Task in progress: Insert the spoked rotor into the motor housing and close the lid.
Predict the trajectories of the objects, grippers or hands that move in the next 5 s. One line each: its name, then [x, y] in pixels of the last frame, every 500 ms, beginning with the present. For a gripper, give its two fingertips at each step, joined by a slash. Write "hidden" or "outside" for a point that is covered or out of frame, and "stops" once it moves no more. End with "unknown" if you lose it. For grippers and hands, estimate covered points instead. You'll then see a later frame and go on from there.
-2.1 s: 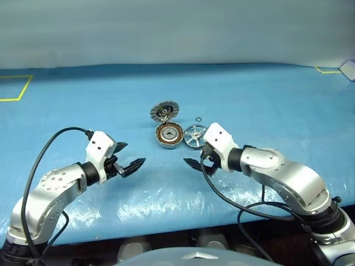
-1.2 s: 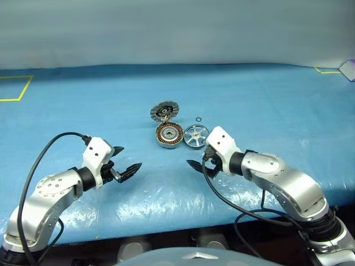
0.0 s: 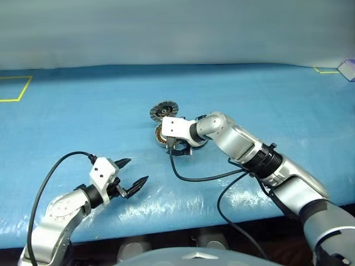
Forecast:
round motor housing: [169, 135] [168, 135] [167, 134] [162, 144] [154, 160] stops
round metal lid: [165, 111] [165, 111] [165, 111] [158, 121] [148, 137] stops
left gripper: [131, 159]/[149, 176] [130, 159]/[148, 174] [127, 159]/[146, 174] [127, 157]/[146, 172] [129, 156]/[148, 172] [133, 157]/[151, 173] [138, 152]/[156, 171] [137, 152]/[156, 171] [137, 153]/[155, 172] stops
right gripper: [166, 152]/[174, 129] [163, 149]/[170, 129] [160, 146]/[166, 130] [156, 158]/[161, 140] [150, 177]/[155, 156] [151, 163]/[161, 142] [194, 117]/[211, 106] [192, 113]/[209, 108] [189, 120]/[205, 116] [187, 121]/[203, 117] [187, 119]/[202, 117]

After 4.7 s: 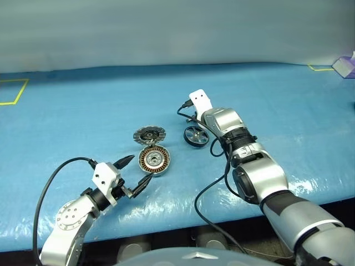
small dark ring washer: hidden hidden hidden hidden hidden hidden hidden [163, 156] [159, 157] [156, 158] [156, 158]
left gripper: [135, 155]/[154, 172] [135, 153]/[154, 171] [137, 153]/[156, 171] [139, 154]/[157, 172] [139, 154]/[158, 172] [139, 155]/[158, 172] [139, 155]/[157, 173] [138, 154]/[156, 173] [133, 159]/[152, 177] [132, 165]/[150, 180] [132, 165]/[151, 181]
right gripper: [186, 121]/[202, 117] [187, 119]/[201, 117] [189, 120]/[200, 118] [191, 120]/[199, 118] [191, 121]/[199, 119] [190, 120]/[199, 119] [194, 119]/[201, 115] [175, 145]/[180, 137] [157, 159]/[160, 154] [154, 158]/[157, 154] [153, 160]/[158, 153]

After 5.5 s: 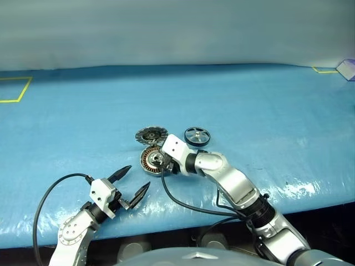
right gripper: [151, 162]/[159, 152] [160, 150]/[162, 146] [156, 155]/[158, 152] [153, 159]/[155, 157] [152, 160]/[153, 158] [151, 151]/[152, 148] [179, 141]/[181, 138] [199, 140]/[205, 132] [197, 138]/[205, 130] [198, 138]/[203, 132] [199, 140]/[203, 135]

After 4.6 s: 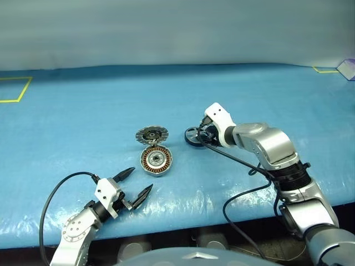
spoked rotor: [198, 137] [200, 139] [200, 142] [203, 149] [195, 157] [171, 157] [160, 155] [159, 156] [156, 158] stops
right gripper: [199, 139]/[202, 133] [200, 141]/[203, 136] [200, 144]/[204, 140] [204, 152]/[207, 144] [196, 162]/[199, 150] [173, 164]/[177, 151] [162, 161]/[166, 149] [160, 162]/[165, 149] [157, 168]/[166, 148] [161, 142]/[167, 128] [167, 108]/[169, 105]

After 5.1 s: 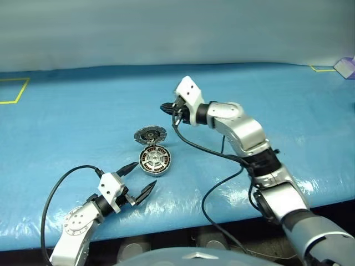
round metal lid: [150, 135] [155, 150] [157, 158] [159, 157] [158, 157] [158, 157] [158, 157] [155, 157] stops
left gripper: [139, 162]/[157, 180] [145, 171]/[163, 189] [146, 169]/[164, 187] [136, 170]/[155, 186] [138, 165]/[157, 181] [137, 167]/[156, 182] [136, 166]/[156, 181] [137, 165]/[156, 181] [136, 166]/[156, 181] stops
right gripper: [160, 108]/[162, 105] [148, 145]/[149, 142] [156, 163]/[157, 161] [153, 145]/[157, 136] [146, 153]/[159, 135] [143, 161]/[154, 140] [147, 161]/[155, 145] [145, 162]/[153, 146] [142, 164]/[149, 147] stops

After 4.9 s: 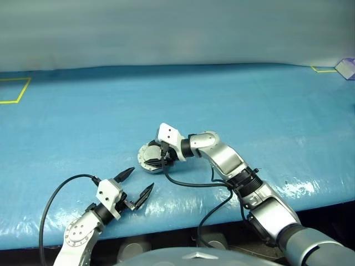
left gripper: [135, 167]/[154, 182] [134, 166]/[154, 181] [135, 165]/[154, 180] [130, 160]/[150, 174] [117, 150]/[139, 159] [105, 133]/[127, 139] [120, 138]/[133, 142] [135, 143]/[140, 145] [141, 146]/[144, 147] [144, 145]/[147, 146] [146, 145]/[149, 146]

